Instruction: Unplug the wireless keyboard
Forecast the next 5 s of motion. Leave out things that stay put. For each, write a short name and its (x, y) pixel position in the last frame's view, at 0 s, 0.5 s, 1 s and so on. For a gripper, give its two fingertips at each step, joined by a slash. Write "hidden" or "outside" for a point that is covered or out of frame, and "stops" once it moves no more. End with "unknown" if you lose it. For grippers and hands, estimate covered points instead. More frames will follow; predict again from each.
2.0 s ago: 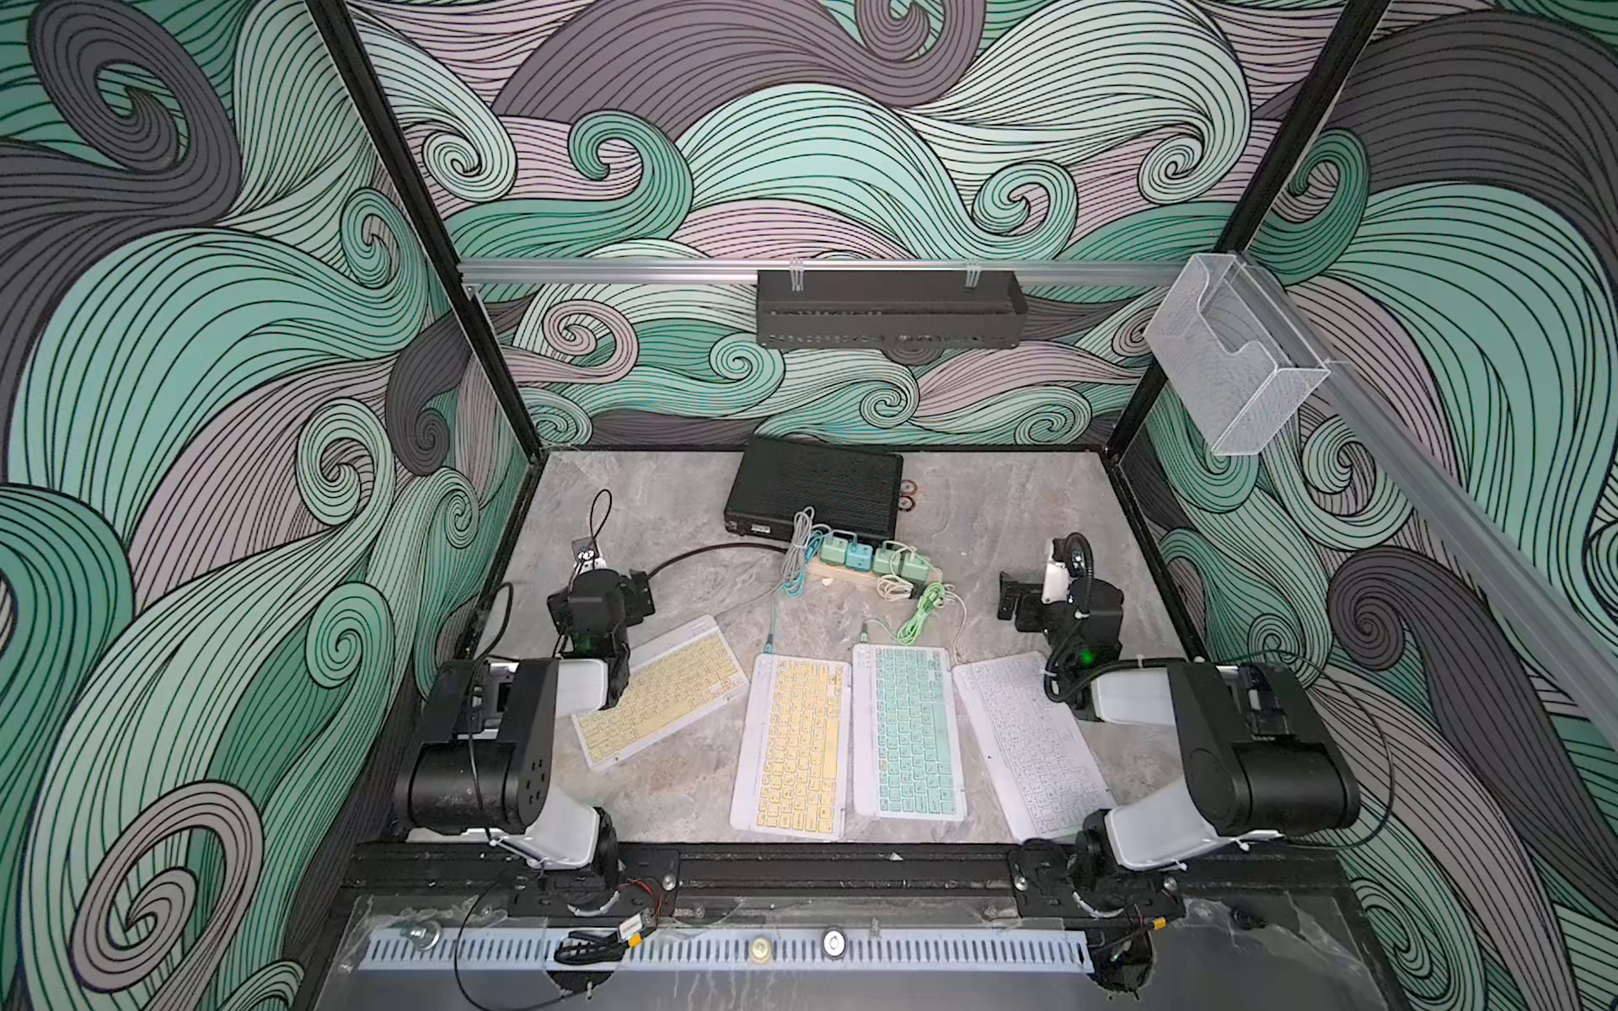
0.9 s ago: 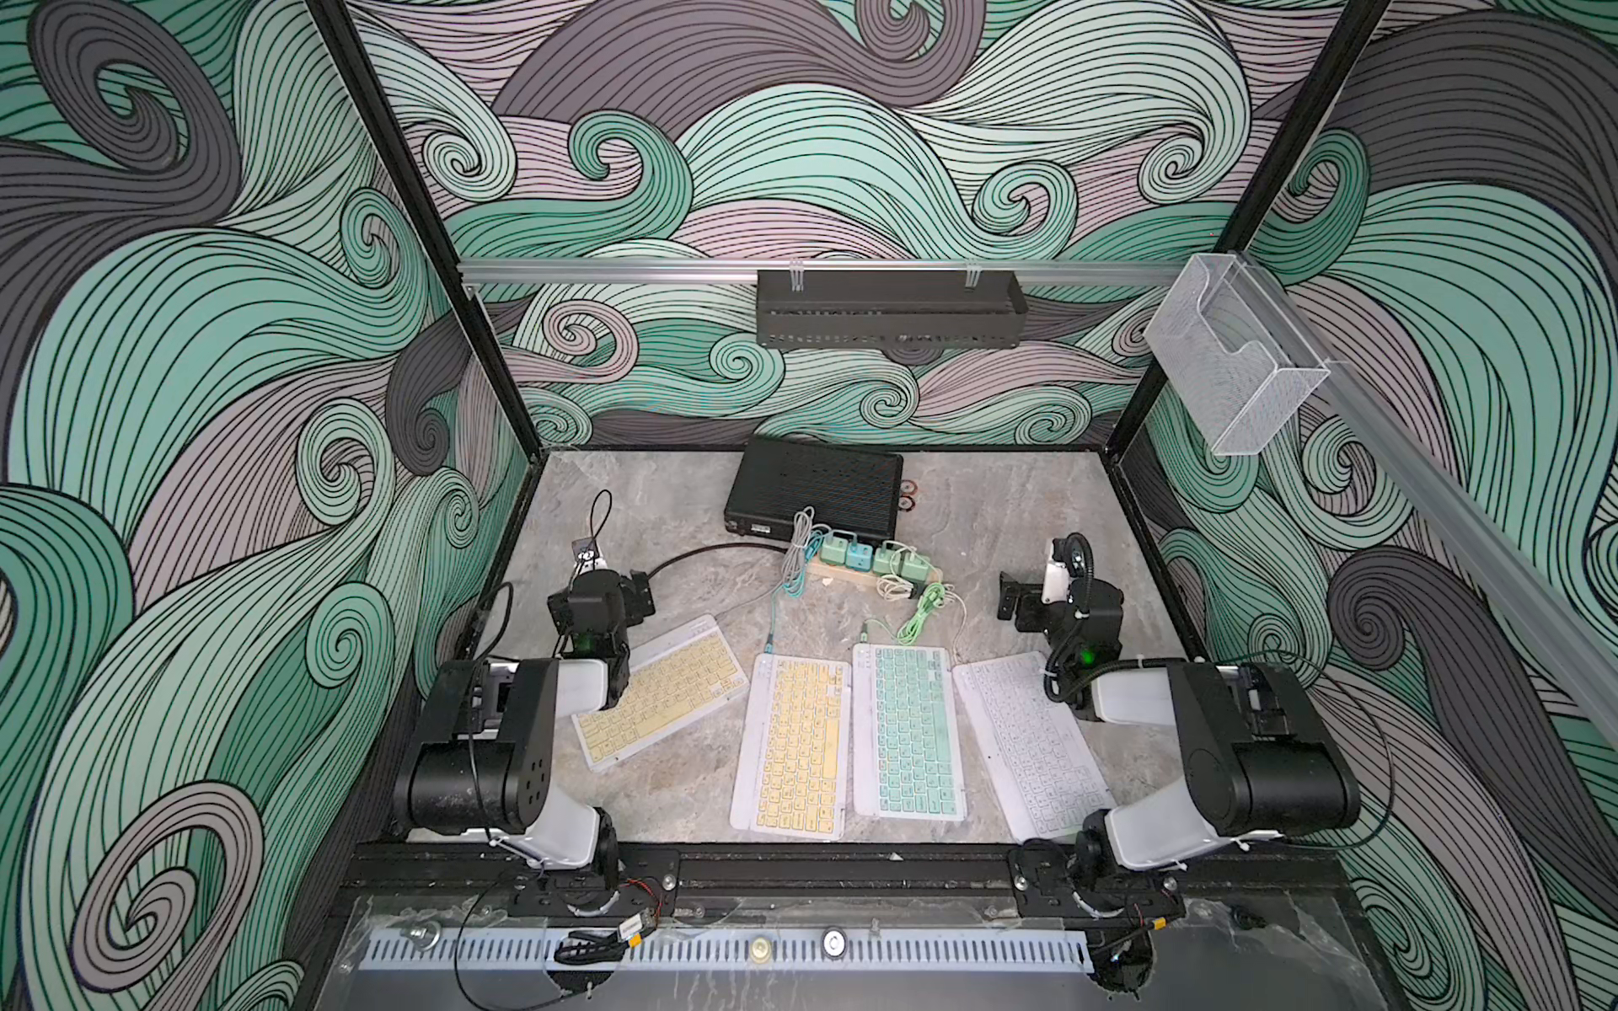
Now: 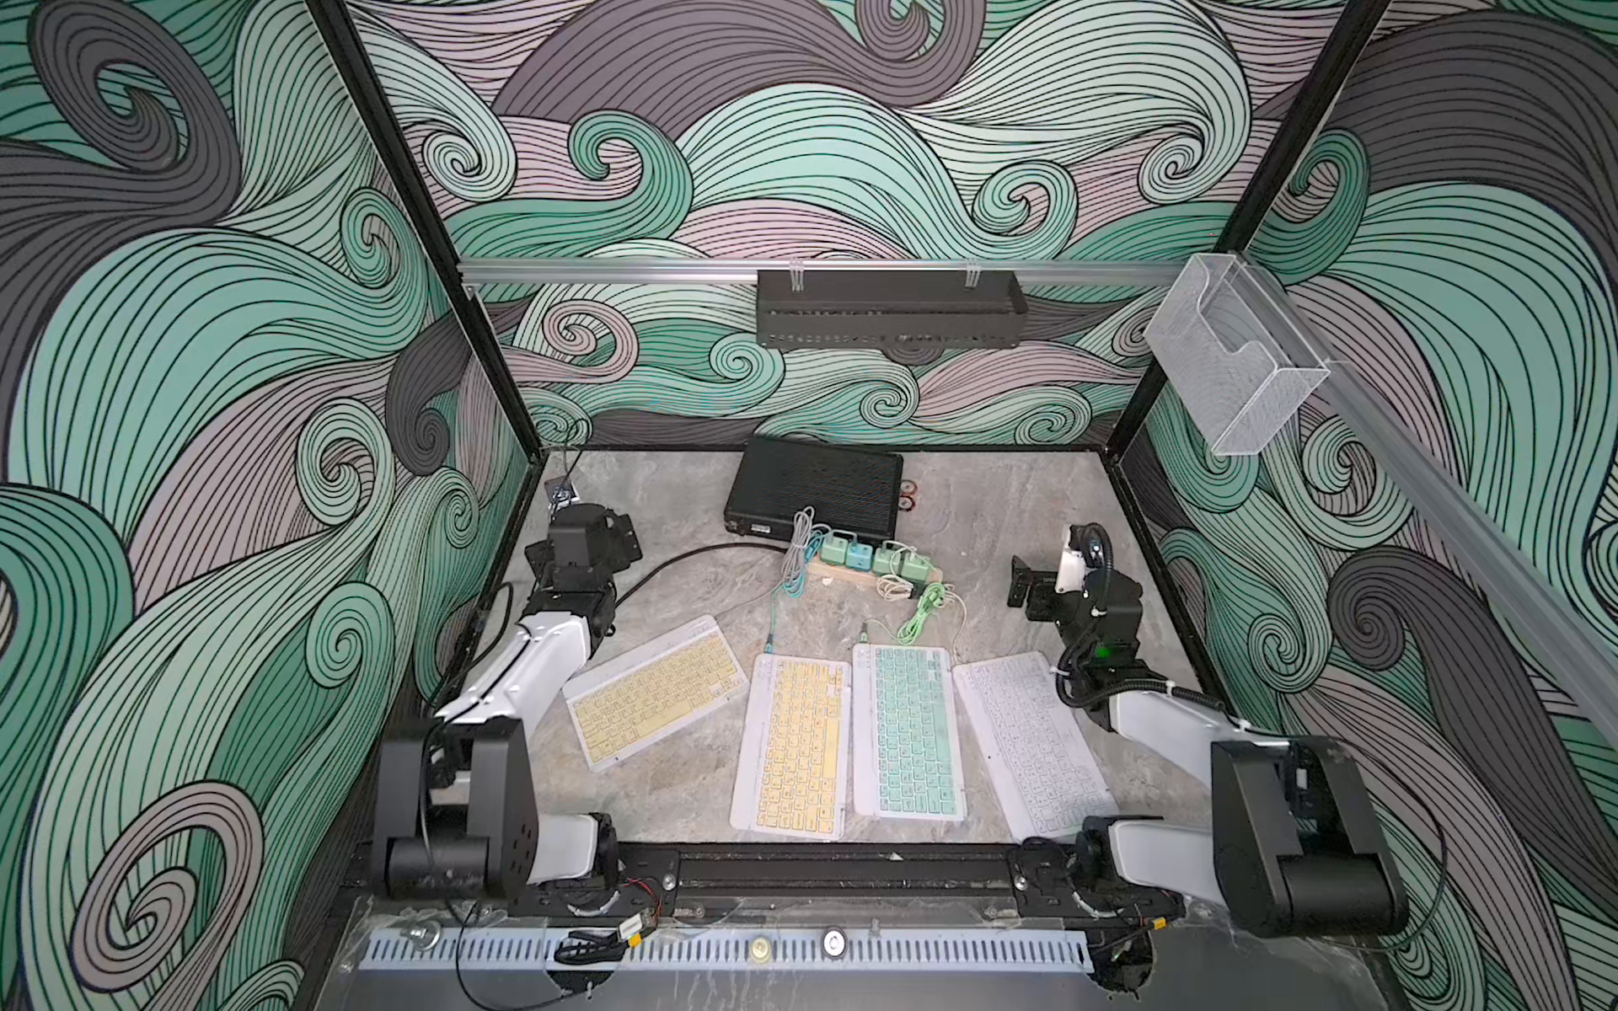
robot's left gripper: (552, 545)/(613, 524) (536, 608)/(597, 575) (583, 590)/(634, 568) (585, 507)/(637, 497) (650, 521)/(687, 530) (722, 551)/(745, 579) (722, 565)/(743, 588) (727, 590)/(747, 609) (734, 605)/(752, 620) (747, 594)/(760, 604) (748, 578)/(760, 591)
robot's right gripper: (1016, 559)/(1079, 561) (1055, 518)/(1116, 542) (997, 535)/(1042, 558) (943, 571)/(986, 586) (911, 555)/(955, 567) (918, 540)/(966, 550) (930, 535)/(978, 546) (943, 533)/(993, 544) (955, 533)/(1005, 546) stops

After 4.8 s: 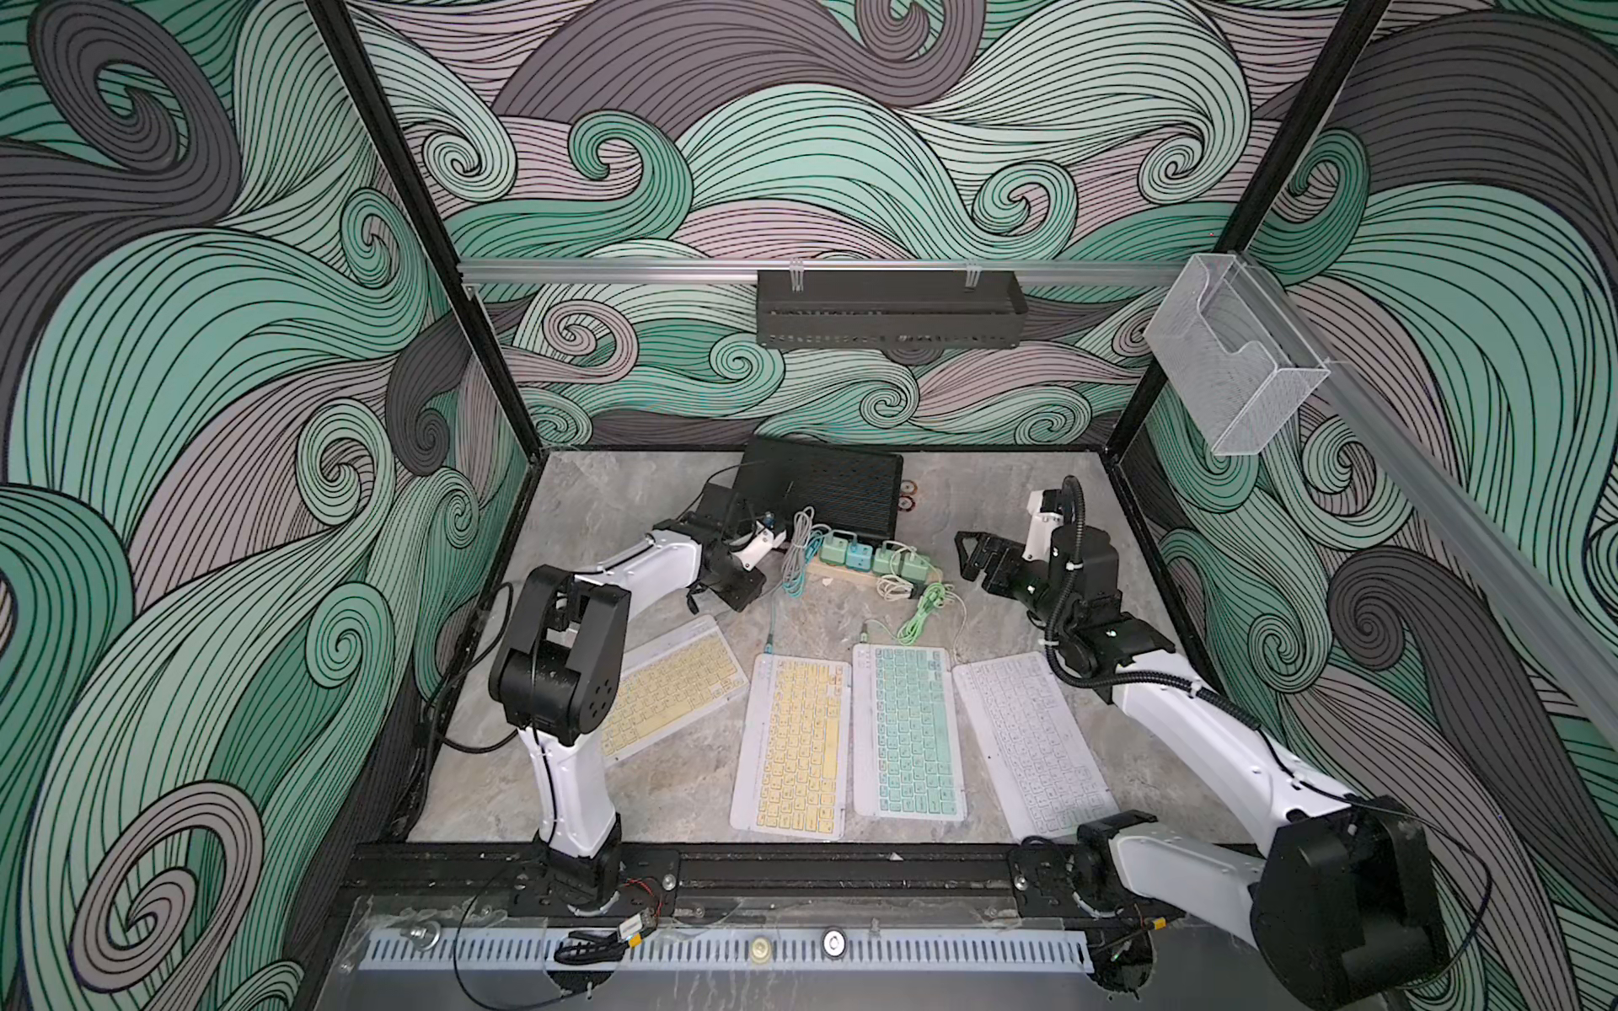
robot's left gripper: (747, 583)/(759, 594) (758, 565)/(770, 579) (769, 567)/(783, 583) (784, 559)/(801, 569) (786, 563)/(797, 569) (786, 558)/(787, 559) (782, 555)/(783, 555) (780, 552)/(781, 553) (777, 548)/(778, 548) (757, 539)/(774, 551) (707, 566)/(725, 578)
robot's right gripper: (959, 536)/(1008, 550) (960, 535)/(1009, 550) (959, 536)/(1007, 551) (950, 535)/(990, 551) (922, 550)/(962, 560) (853, 592)/(885, 598) (782, 581)/(807, 586) (756, 570)/(776, 575) (752, 563)/(760, 565) stops

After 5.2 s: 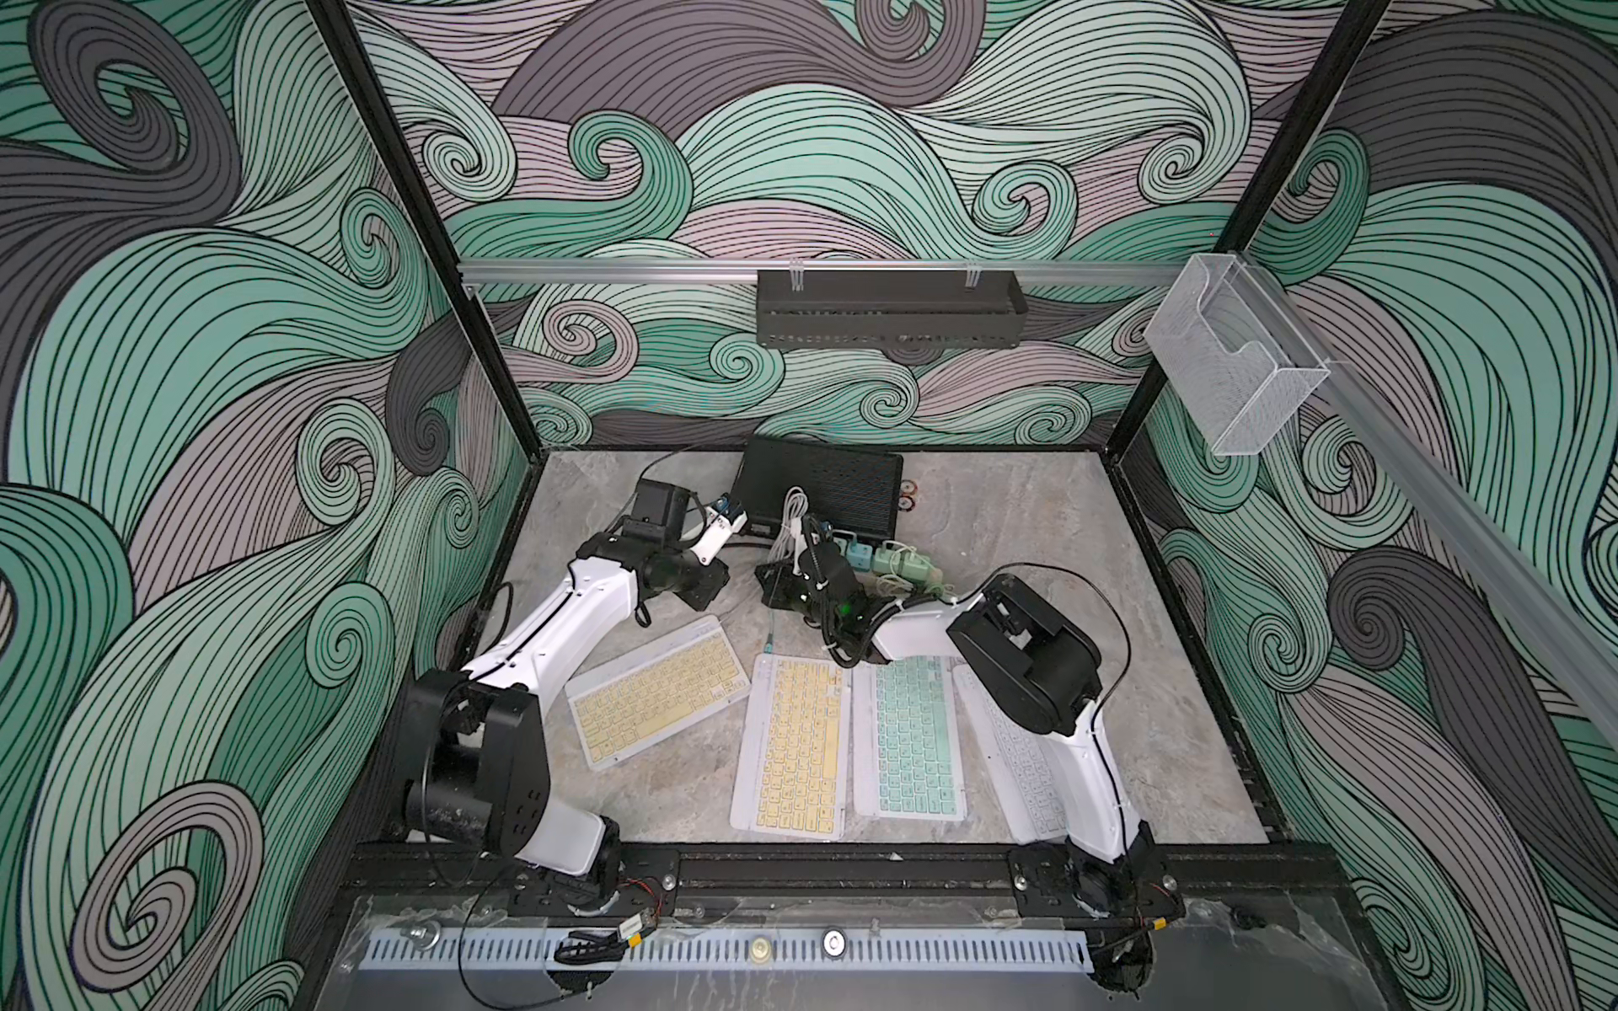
robot's left gripper: (713, 570)/(727, 581) (718, 589)/(730, 597) (722, 611)/(733, 620) (724, 614)/(735, 622) (734, 610)/(747, 621) (739, 605)/(752, 616) (743, 582)/(754, 591) (752, 577)/(761, 584) (758, 577)/(758, 577) (743, 562)/(744, 562) (743, 556)/(743, 556)
robot's right gripper: (759, 568)/(763, 568) (760, 565)/(765, 566) (765, 565)/(769, 566) (766, 565)/(770, 566) (766, 564)/(770, 565) (764, 561)/(768, 562) (756, 553)/(759, 555) (754, 552)/(757, 553) (755, 549)/(760, 552) (797, 602)/(820, 615) (761, 694)/(788, 695)

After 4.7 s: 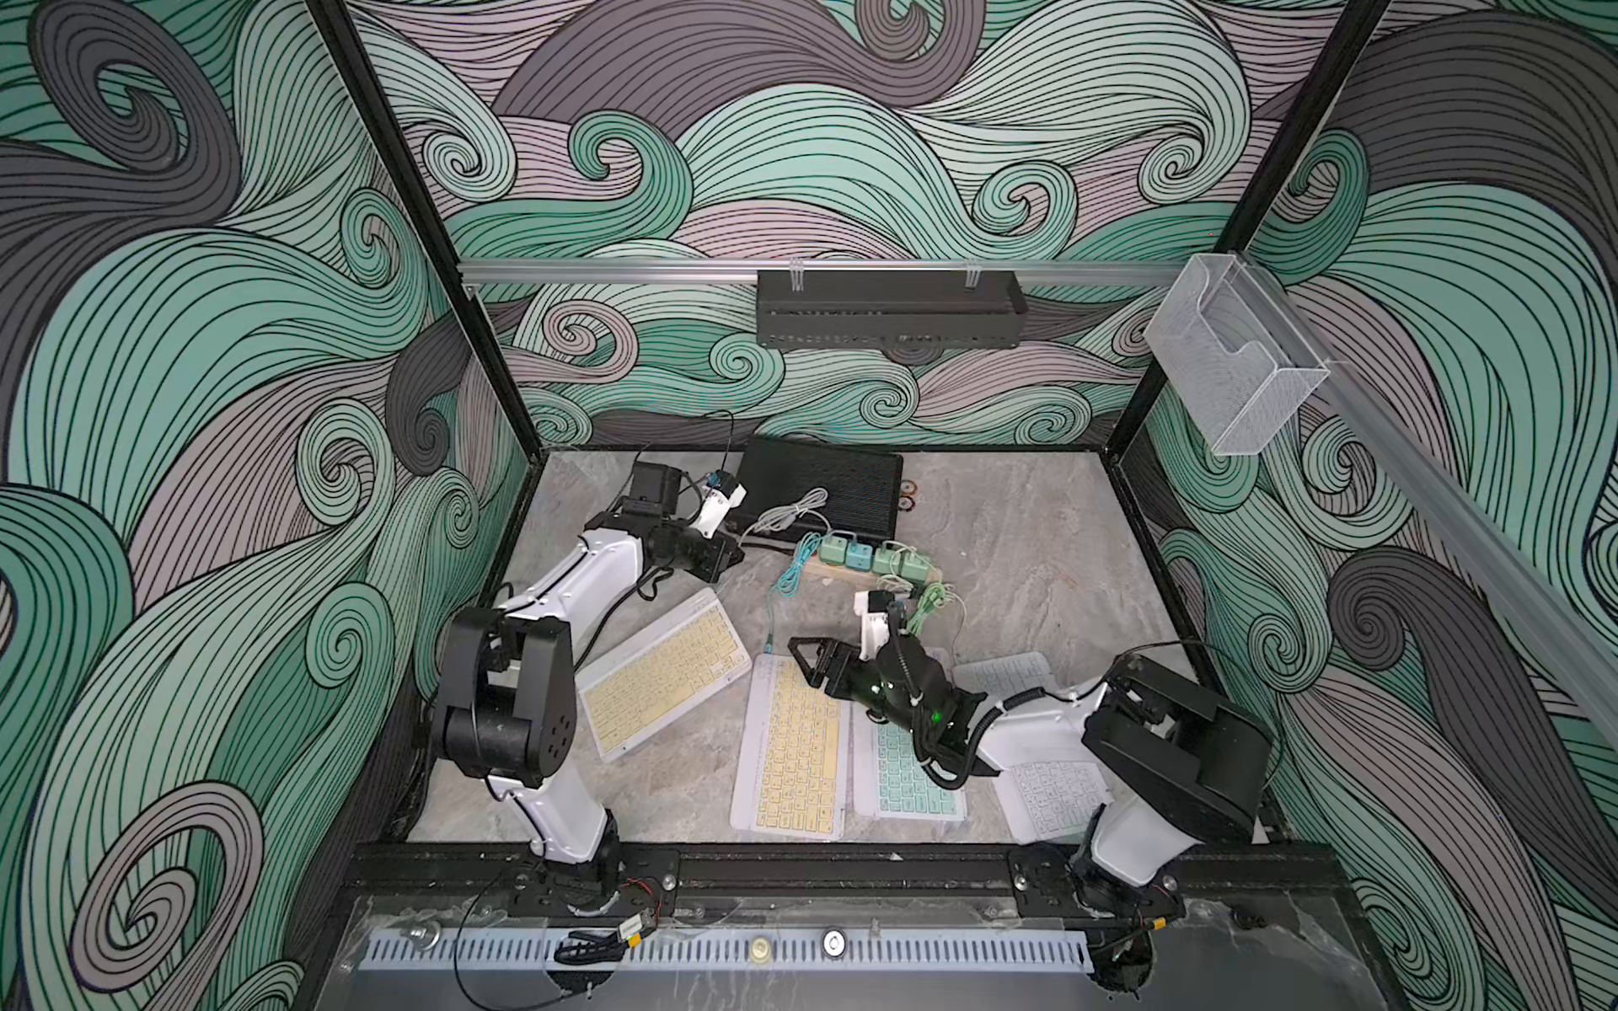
yellow wireless keyboard: (662, 675) (662, 675) (662, 675) (664, 672) (676, 660) (693, 645) (705, 634) stops
robot's left gripper: (743, 557)/(743, 557) (743, 555)/(743, 555) (745, 558)/(745, 558) (745, 557)/(746, 557) (733, 534)/(749, 543) (684, 493)/(738, 512) (683, 491)/(737, 501) (683, 499)/(731, 515) (692, 523)/(731, 543) (711, 504)/(752, 526) (712, 521)/(747, 542)
robot's right gripper: (791, 642)/(817, 650) (738, 695)/(764, 696) (714, 677)/(735, 678) (711, 661)/(724, 663) (728, 646)/(730, 646) (743, 632)/(745, 631) (749, 625)/(751, 623) stops

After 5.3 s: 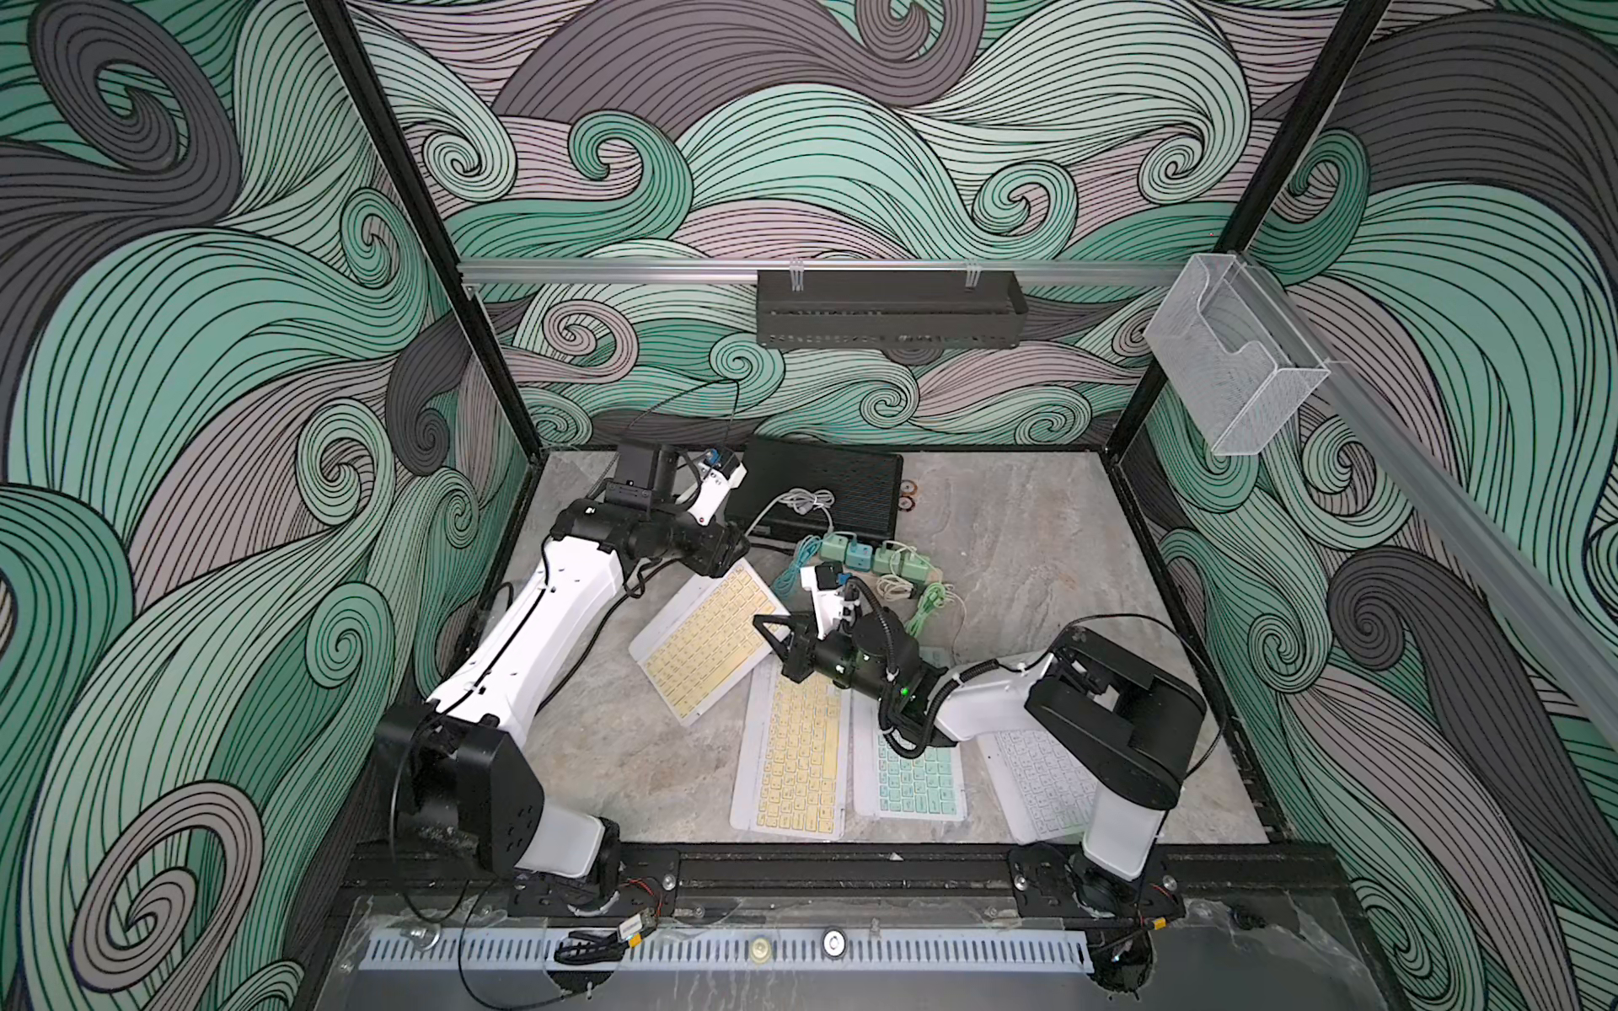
yellow wireless keyboard: (710, 642) (705, 645) (703, 645) (705, 646) (716, 648) (719, 643) (712, 651) (714, 658) (710, 663) (702, 670) (693, 680)
robot's right gripper: (755, 619)/(758, 618) (753, 623)/(755, 622) (752, 624)/(754, 622) (752, 624)/(754, 623) (735, 644)/(752, 631) (733, 645)/(752, 634) (733, 638)/(738, 635) (739, 645)/(742, 642) (731, 652)/(734, 650) (721, 656)/(724, 654) (714, 666)/(717, 664)

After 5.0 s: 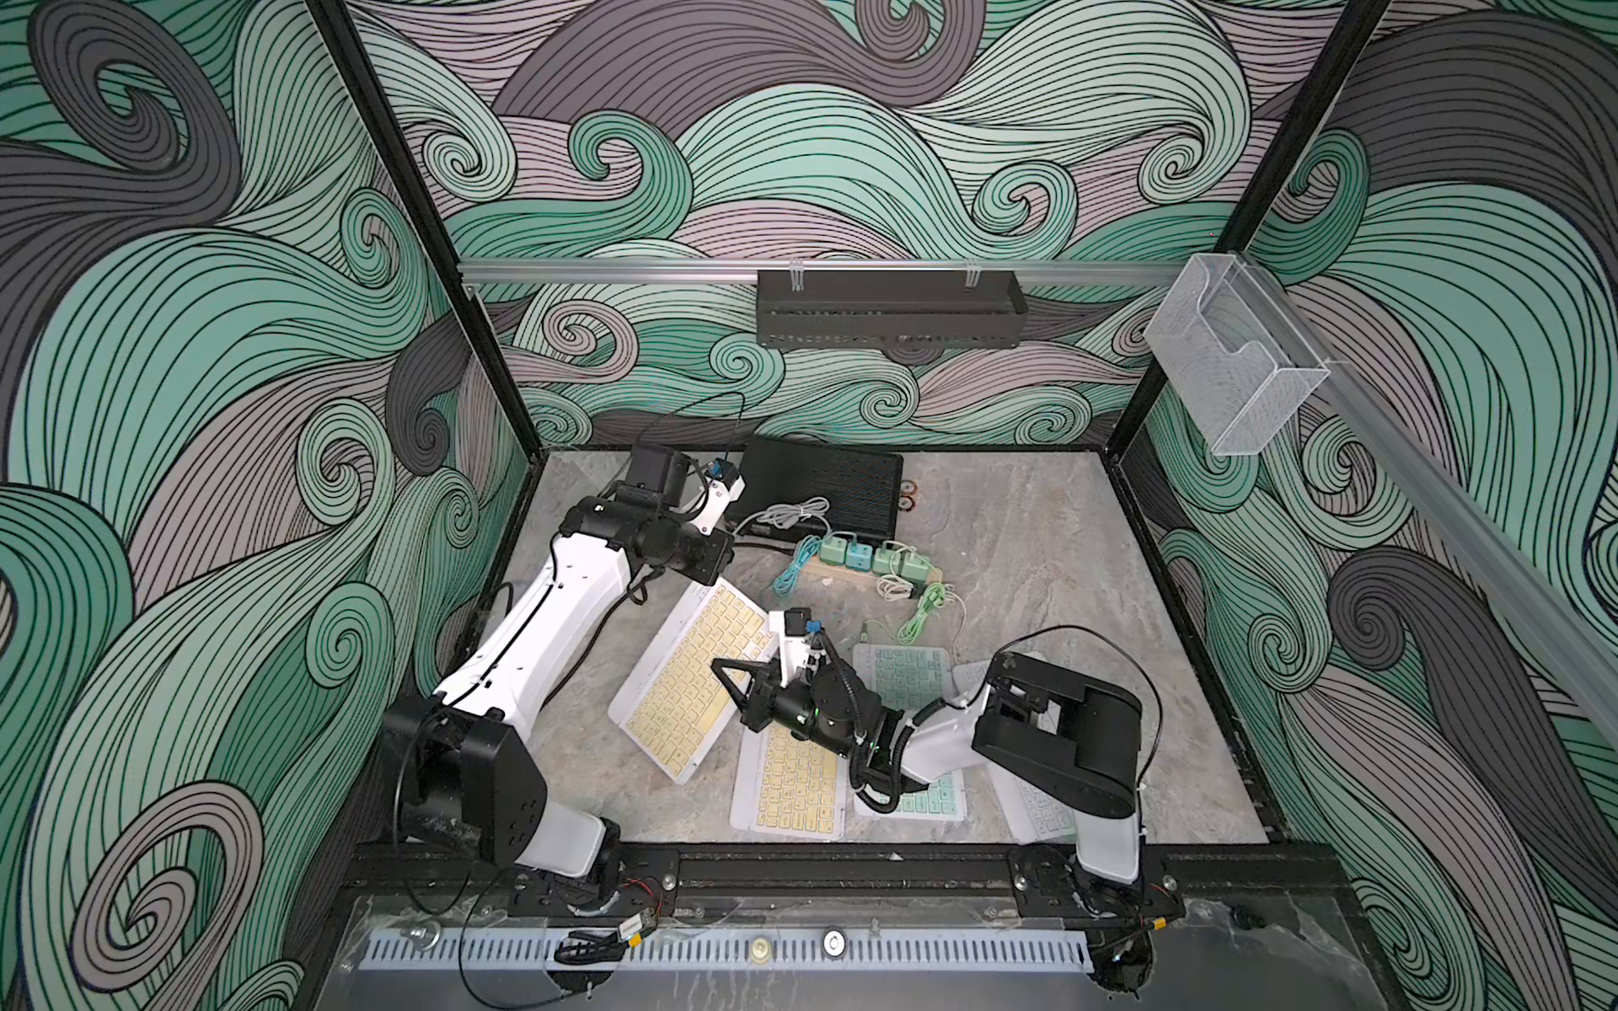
yellow wireless keyboard: (693, 680) (691, 684) (688, 688) (683, 711) (674, 734) (666, 737) stops
robot's left gripper: (729, 555)/(733, 557) (727, 560)/(731, 561) (723, 566)/(727, 568) (732, 538)/(736, 540) (727, 527)/(731, 529) (725, 528)/(729, 530) (724, 529)/(729, 531) (724, 529)/(729, 531) (719, 523)/(733, 529) (701, 547)/(729, 547) (701, 577)/(721, 575)
robot's right gripper: (714, 666)/(717, 664) (716, 671)/(719, 670) (709, 676)/(712, 675) (706, 709)/(709, 708) (696, 711)/(699, 710) (686, 702)/(691, 701) (687, 711)/(712, 707) (717, 697)/(751, 688) (811, 623)/(847, 605) (881, 571)/(926, 541) (832, 534)/(847, 520)

